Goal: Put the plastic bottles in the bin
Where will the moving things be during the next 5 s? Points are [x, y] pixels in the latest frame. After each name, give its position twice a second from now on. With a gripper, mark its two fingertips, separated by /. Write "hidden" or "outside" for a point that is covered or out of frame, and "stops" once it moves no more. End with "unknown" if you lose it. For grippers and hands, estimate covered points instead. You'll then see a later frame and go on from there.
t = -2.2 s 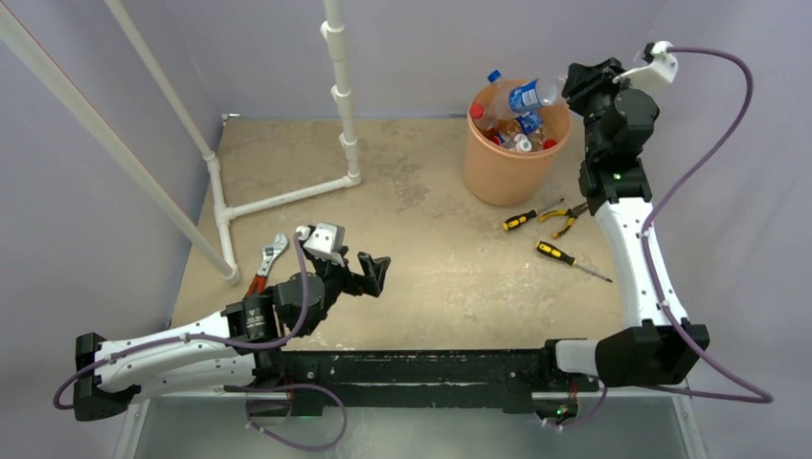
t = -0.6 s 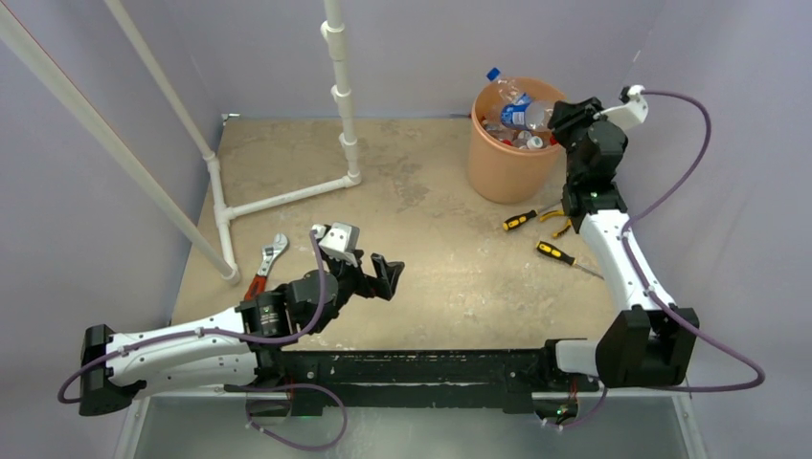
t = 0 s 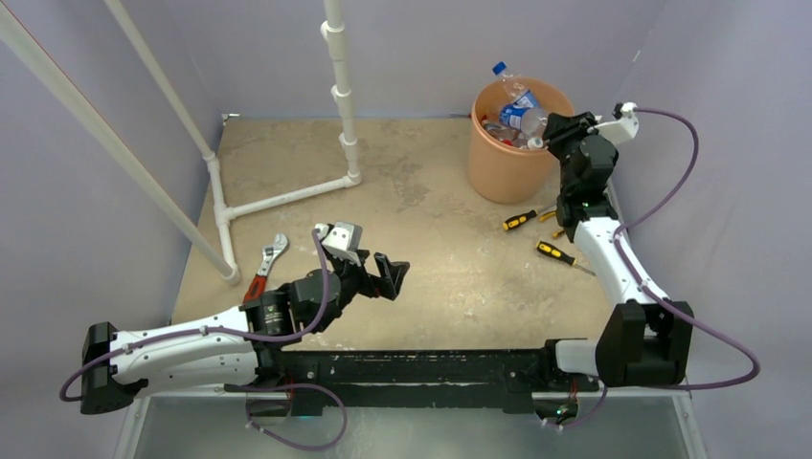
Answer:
clear Pepsi bottle with blue cap: [521, 119] [519, 84] [494, 116] [496, 103] stops
clear water bottle with light blue label: [521, 100] [529, 104] [530, 95] [534, 124] [535, 124] [535, 124] [535, 125] [535, 125] [540, 121] stops
robot's right gripper: [554, 115]/[563, 123] [542, 58]/[554, 62] [525, 100]/[525, 100] [531, 84]/[540, 86] [541, 88]/[575, 105] [531, 93]/[557, 104] [538, 83]/[556, 89] [528, 88]/[558, 98] [500, 55]/[532, 62] [477, 89]/[499, 93] [489, 120]/[506, 124]

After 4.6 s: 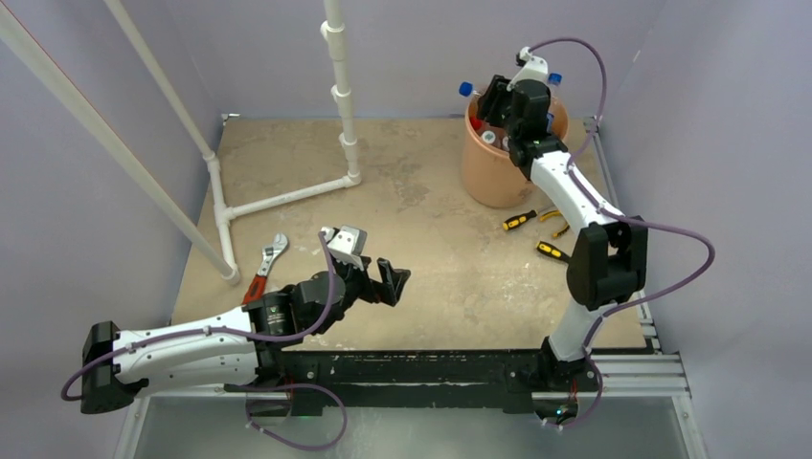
robot's left gripper: [372, 257]/[408, 270] [373, 257]/[408, 270] [368, 258]/[404, 269] [331, 243]/[373, 244] [313, 243]/[357, 243] [273, 237]/[310, 228] [259, 231]/[296, 223] [258, 224]/[294, 216] stops
robot's right gripper: [481, 100]/[500, 103] [493, 115]/[512, 120] [500, 79]/[531, 84] [510, 164]/[538, 157] [497, 212]/[518, 220] [498, 219]/[518, 233] [499, 224]/[521, 238] [502, 220]/[526, 237] [536, 203]/[569, 220] [525, 219]/[561, 226] [520, 195]/[557, 198]

